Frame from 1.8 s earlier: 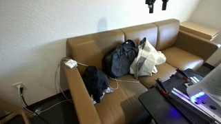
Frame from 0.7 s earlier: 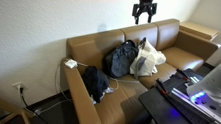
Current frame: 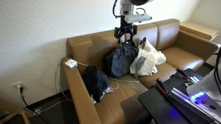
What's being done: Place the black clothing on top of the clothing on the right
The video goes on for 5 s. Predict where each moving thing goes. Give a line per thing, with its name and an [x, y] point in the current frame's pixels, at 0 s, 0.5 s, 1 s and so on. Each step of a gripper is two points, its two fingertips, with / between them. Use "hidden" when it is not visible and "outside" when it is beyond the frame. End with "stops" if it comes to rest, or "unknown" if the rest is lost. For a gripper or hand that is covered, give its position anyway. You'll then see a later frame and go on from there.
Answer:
gripper: [130, 41]/[119, 43] [116, 45]/[105, 45] [104, 66]/[93, 67] [102, 68]/[92, 69] [102, 68]/[92, 71] [102, 69]/[91, 70] [110, 78]/[100, 81] [98, 71]/[88, 72] [97, 70]/[86, 72] [102, 73]/[91, 75] [104, 75]/[94, 77]

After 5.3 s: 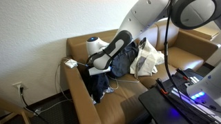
gripper: [104, 76]/[94, 78] [103, 75]/[93, 78] [103, 77]/[94, 80] [100, 79]/[97, 81] [98, 79]/[98, 79] [94, 76]/[94, 76] [100, 76]/[96, 77] [106, 64]/[98, 64] [101, 69]/[93, 68] [102, 71]/[93, 70] [100, 74]/[92, 75]

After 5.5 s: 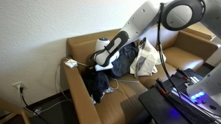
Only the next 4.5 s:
black clothing: [96, 83] [94, 76] [92, 70] [94, 60] [104, 38] [116, 31] [128, 33] [140, 40] [142, 44] [141, 46]
gripper: [98, 75]/[94, 76] [95, 73]/[94, 73] [92, 51]/[91, 50] [95, 43]/[94, 43] [109, 18]/[109, 17] [116, 14]/[115, 14] [145, 13]/[145, 12] [150, 30]/[150, 30] [132, 43]/[132, 43] [138, 45]/[138, 42]

